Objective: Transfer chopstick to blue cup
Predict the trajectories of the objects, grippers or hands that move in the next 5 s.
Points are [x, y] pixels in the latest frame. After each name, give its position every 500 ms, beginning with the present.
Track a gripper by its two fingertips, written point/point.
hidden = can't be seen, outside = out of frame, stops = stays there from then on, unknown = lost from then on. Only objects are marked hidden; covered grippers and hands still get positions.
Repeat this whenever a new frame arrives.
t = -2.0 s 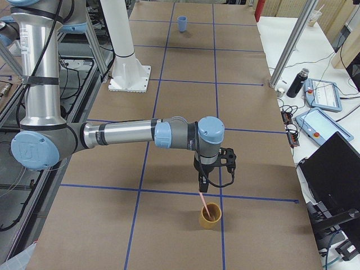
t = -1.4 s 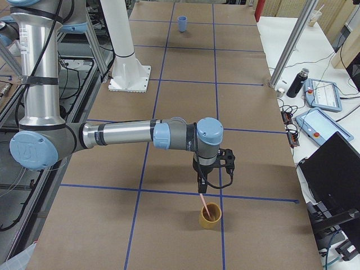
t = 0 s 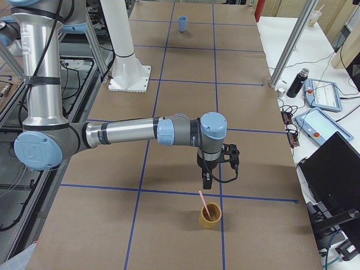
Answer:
blue cup: [182, 24] [182, 24] [182, 24] [182, 24] [182, 24] [182, 24] [182, 24] [183, 23] [189, 25] [202, 32] [208, 41]
robot's left gripper: outside [194, 0]/[195, 4] [186, 10]/[187, 14] [182, 13]/[183, 17] [181, 15]/[182, 19] [180, 17]/[181, 21] [180, 19]/[180, 22] [181, 21]/[181, 21] [186, 21]/[186, 21] [202, 25]/[203, 25] [204, 40]/[204, 41]
robot's right gripper: [204, 168]/[205, 187] [205, 169]/[206, 189] [206, 168]/[207, 187] [206, 166]/[207, 185] [206, 165]/[207, 184] [207, 164]/[208, 184] [207, 165]/[208, 184] [207, 165]/[208, 184] [206, 161]/[207, 180] [207, 160]/[207, 179] [211, 158]/[210, 177]

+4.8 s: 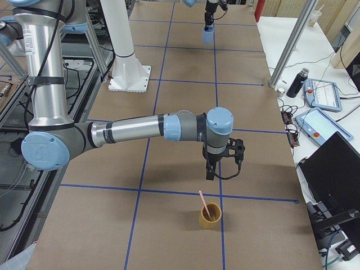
blue cup: [208, 35] [207, 48] [207, 60] [206, 73] stops
yellow-brown cup: [210, 215] [210, 215] [210, 215] [210, 215] [210, 215] [210, 215] [210, 215] [210, 215] [211, 214] [214, 210] [216, 207]
robot's left gripper: [205, 31]/[205, 32] [205, 50]/[205, 50] [206, 63]/[206, 63] [203, 69]/[203, 69] [202, 69]/[204, 71] [208, 57]/[213, 63] [211, 49]/[215, 55] [212, 46]/[217, 51] [214, 44]/[218, 49] [215, 42]/[220, 47] [214, 38]/[218, 43]
robot's right gripper: [210, 158]/[209, 177] [211, 158]/[210, 178] [210, 158]/[211, 177] [210, 158]/[211, 178] [210, 159]/[211, 178] [209, 161]/[210, 181] [211, 177]/[209, 199] [218, 180]/[210, 201] [216, 183]/[205, 202] [211, 188]/[200, 204] [207, 190]/[202, 198]

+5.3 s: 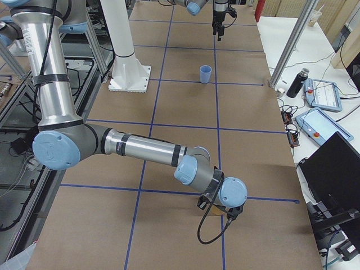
pink chopstick: hidden hidden hidden hidden hidden [232, 79] [213, 61] [206, 57] [201, 57] [200, 61] [201, 66]
yellow-brown cup: [217, 205] [217, 209] [218, 214] stops
robot's left gripper: [214, 37]/[218, 42] [214, 36]/[218, 42] [214, 36]/[218, 41] [213, 35]/[217, 41] [213, 31]/[216, 36] [217, 19]/[219, 25] [217, 15]/[219, 20] stops
robot's right gripper: [204, 192]/[203, 194] [200, 194]/[199, 195] [196, 190]/[195, 192] [196, 168]/[195, 170] [213, 121]/[212, 123] [221, 66]/[220, 67] [204, 47]/[204, 48] [192, 46]/[191, 47] [191, 45]/[191, 46] [191, 51]/[191, 52] [193, 55]/[193, 57]

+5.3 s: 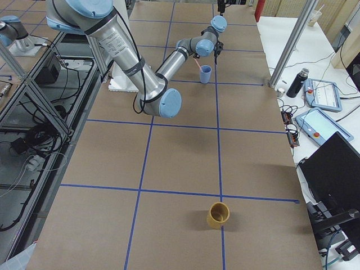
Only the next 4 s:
robot's left gripper: [218, 13]/[220, 19] [218, 13]/[220, 19] [218, 12]/[220, 17] outside/[219, 5] outside/[215, 0] outside/[211, 1] outside/[208, 2] stops
robot's right gripper: [196, 55]/[195, 59] [206, 53]/[202, 63] [221, 76]/[221, 89] [221, 122]/[227, 137] [198, 170]/[204, 190] [193, 178]/[197, 199] [198, 174]/[202, 194] stops

